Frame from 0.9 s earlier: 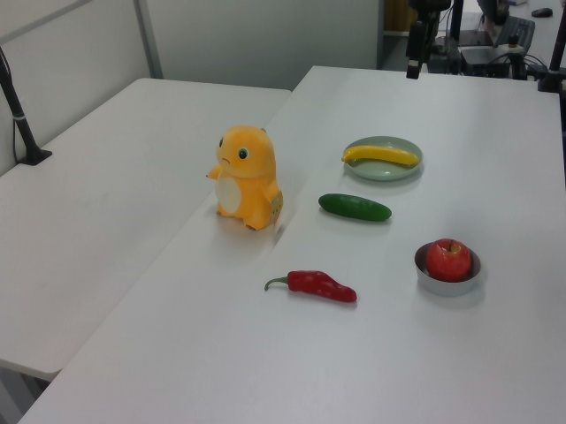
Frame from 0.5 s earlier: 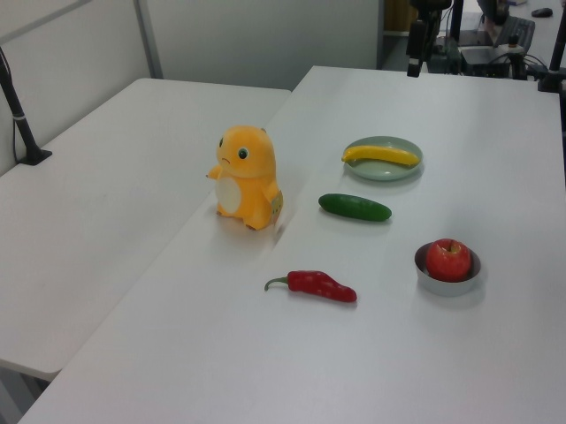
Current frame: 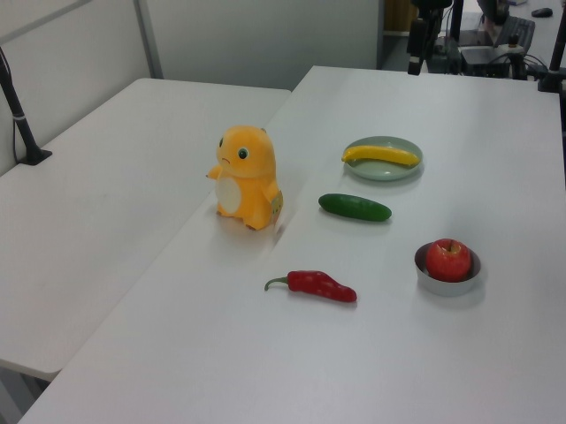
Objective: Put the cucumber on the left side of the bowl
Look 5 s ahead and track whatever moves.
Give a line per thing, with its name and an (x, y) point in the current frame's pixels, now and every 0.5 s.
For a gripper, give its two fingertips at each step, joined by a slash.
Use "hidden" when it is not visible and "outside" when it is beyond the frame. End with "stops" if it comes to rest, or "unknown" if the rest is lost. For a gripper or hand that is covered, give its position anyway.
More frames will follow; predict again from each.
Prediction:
green cucumber: (355, 208) (355, 208) (355, 208) (355, 208) (355, 206) (367, 199) (408, 210) (435, 271) (435, 300) (431, 306) (431, 306)
gripper: (425, 60)/(413, 74) (424, 74)/(417, 89) (394, 118)/(387, 135) (367, 169)/(362, 189) (360, 196)/(356, 214) (367, 190)/(364, 201) (411, 198)/(411, 211) (444, 270)/(443, 287) (440, 280)/(438, 306) (433, 214)/(426, 245) (437, 90)/(417, 108)

